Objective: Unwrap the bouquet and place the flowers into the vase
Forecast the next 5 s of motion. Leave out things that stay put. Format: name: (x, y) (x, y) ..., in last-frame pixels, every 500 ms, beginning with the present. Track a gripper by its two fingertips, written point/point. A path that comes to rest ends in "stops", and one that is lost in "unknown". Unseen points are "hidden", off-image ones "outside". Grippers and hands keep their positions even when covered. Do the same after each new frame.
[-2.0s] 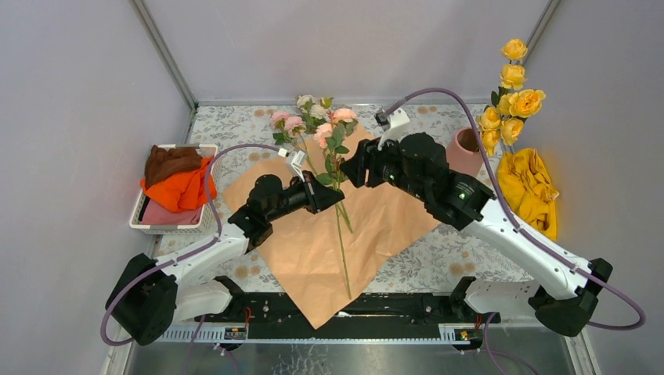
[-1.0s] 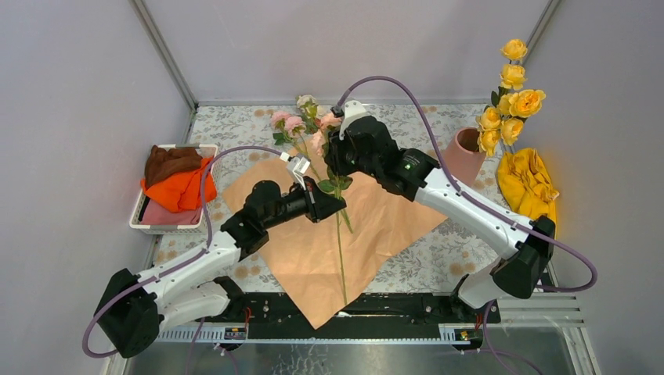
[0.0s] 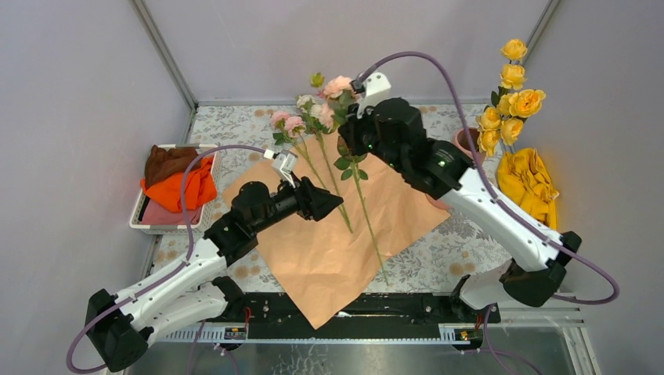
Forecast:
peach rose stem: (353, 164) (436, 88) (456, 59) (469, 42) (478, 42) (483, 63) (486, 84) (473, 106) (467, 112) stops
robot's left gripper: (331, 192)/(343, 198) (329, 193)/(342, 198) (331, 194)/(344, 199) (329, 192)/(342, 197) (328, 192)/(341, 196) (329, 192)/(342, 197) (329, 193)/(342, 197) (330, 194)/(344, 198) (331, 194)/(344, 198) (325, 192)/(340, 193) (284, 166)/(300, 157)
robot's right gripper: (341, 128)/(341, 128) (430, 69)/(430, 69) (489, 16)/(489, 16) (458, 5)/(458, 5) outside (483, 21)/(483, 21) (493, 50)/(493, 50) (473, 57)/(509, 61) (480, 58)/(525, 65) (466, 36)/(508, 29) (328, 66)/(360, 53)

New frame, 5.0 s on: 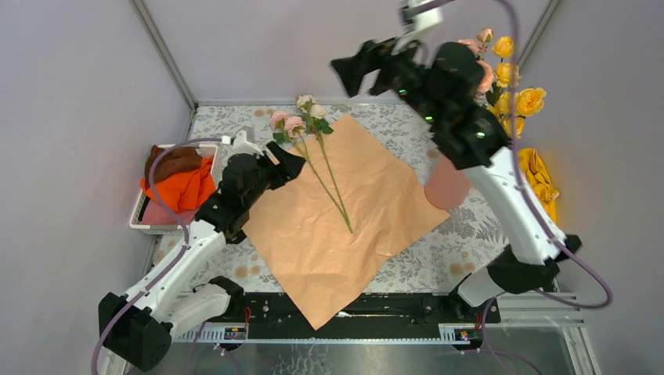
pink rose stem: (310, 164) (310, 164) (310, 164) (310, 164) (310, 164) (310, 164) (309, 165) (303, 167) (289, 171) (280, 176) (277, 183)
robot's left gripper: (286, 166)/(303, 158) (253, 192)/(260, 175) (254, 191)/(261, 175) (251, 187)/(261, 173) (252, 187)/(262, 173) (252, 187)/(262, 173) (253, 187)/(263, 173) (256, 188)/(266, 174) (263, 192)/(271, 178) (284, 199)/(292, 186) (287, 201)/(294, 188)
robot's right gripper: (335, 60)/(367, 47) (314, 138)/(334, 129) (319, 200)/(329, 194) (321, 196)/(332, 190) (325, 201)/(335, 195) (330, 209)/(338, 204) (335, 206)/(336, 204) (331, 208)/(331, 208) (317, 198)/(317, 198) (311, 208)/(311, 208) (309, 214)/(309, 214)

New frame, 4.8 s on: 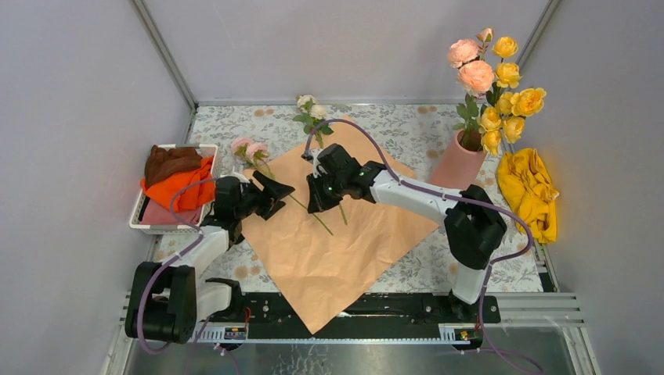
pink rose stem: (278, 180) (276, 186) (281, 177) (289, 168) (299, 161) (314, 160) (321, 165) (325, 165) (325, 163) (340, 144) (386, 108)
robot's left gripper: (285, 200)/(293, 187) (293, 197)/(296, 191) (296, 194)/(296, 194) (299, 189)/(299, 189) (316, 195)/(316, 195) (327, 198)/(327, 198) (335, 203)/(335, 203) (336, 205)/(336, 205) (337, 204)/(337, 204) (325, 197)/(336, 199) (310, 188)/(329, 190)
robot's right gripper: (310, 211)/(310, 211) (306, 218)/(306, 218) (308, 222)/(308, 222) (308, 209)/(318, 204) (298, 169)/(323, 156) (308, 145)/(334, 135) (312, 135)/(332, 128) (320, 138)/(330, 135) (321, 135)/(325, 134) (325, 128)/(328, 127) (368, 90)/(370, 88)

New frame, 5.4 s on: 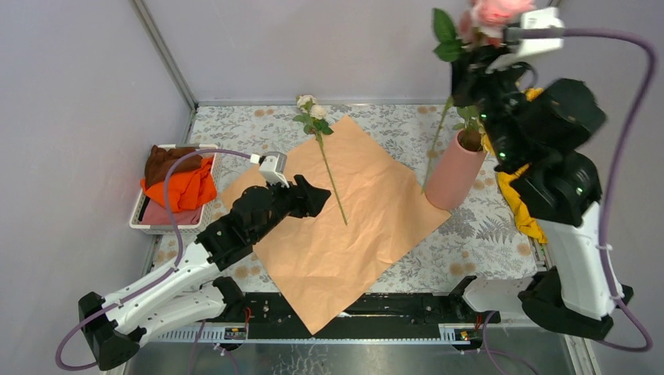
pink rose stem: (464, 70) (533, 47) (512, 47) (491, 47) (484, 73) (477, 98) (471, 108) (459, 109) stops
robot's left gripper: (311, 189)/(330, 191) (312, 189)/(330, 191) (312, 190)/(330, 192) (312, 191)/(330, 192) (312, 191)/(331, 193) (314, 192)/(332, 194) (314, 192)/(332, 194) (308, 191)/(328, 191) (275, 180)/(297, 174) (257, 181)/(281, 172) (247, 186)/(270, 175)
robot's right gripper: (453, 48)/(456, 47) (540, 4)/(544, 5) (499, 5)/(503, 5) (504, 19)/(507, 19) (483, 55)/(486, 55) (472, 64)/(507, 70) (475, 63)/(519, 71) (475, 53)/(520, 58) (416, 35)/(447, 28) (312, 61)/(339, 42) (305, 140)/(327, 129)

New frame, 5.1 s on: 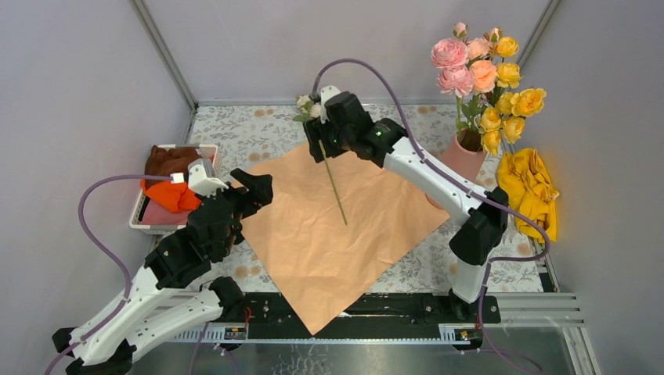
white rose stem: (322, 152) (322, 152) (322, 152) (321, 152) (317, 152) (312, 151) (290, 160) (293, 167) (295, 173) (301, 161) (308, 161)
robot's left gripper: (247, 187)/(270, 176) (247, 188)/(271, 176) (254, 190)/(280, 179) (258, 191)/(284, 179) (266, 190)/(292, 179) (275, 188)/(293, 174) (293, 195)/(307, 183) (299, 193)/(311, 180) (306, 190)/(314, 180) (312, 180)/(312, 180) (317, 185)/(317, 185)
robot's right gripper: (311, 151)/(332, 141) (327, 184)/(340, 178) (333, 198)/(341, 195) (334, 200)/(340, 198) (337, 200)/(337, 200) (333, 194)/(333, 194) (324, 189)/(324, 189) (327, 199)/(327, 199) (328, 206)/(328, 206) (327, 213)/(327, 213) (322, 198)/(341, 189)

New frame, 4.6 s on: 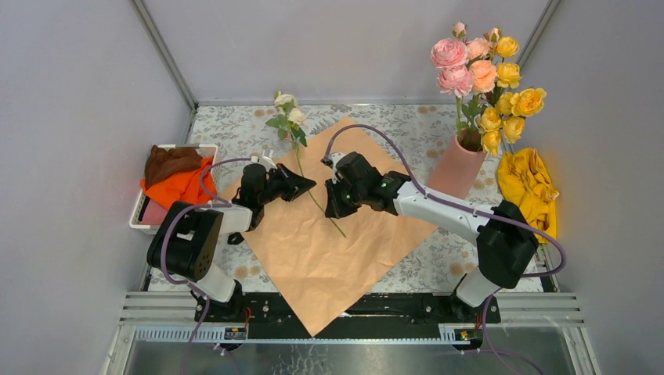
white rose stem: (303, 157) (310, 162) (316, 151) (318, 154) (322, 158) (331, 148) (387, 102) (488, 60) (531, 46) (515, 45) (499, 44)
robot's left gripper: (313, 179)/(313, 179) (323, 188)/(323, 188) (330, 185)/(330, 185) (331, 197)/(331, 197) (333, 200)/(333, 200) (324, 200)/(334, 202) (289, 192)/(307, 191) stops
robot's right gripper: (327, 214)/(327, 214) (320, 181)/(341, 171) (317, 141)/(338, 133) (311, 132)/(329, 124) (318, 127)/(318, 127) (319, 126)/(319, 126) (355, 82)/(355, 82) (490, 34)/(490, 34) (529, 8)/(529, 8) outside outside

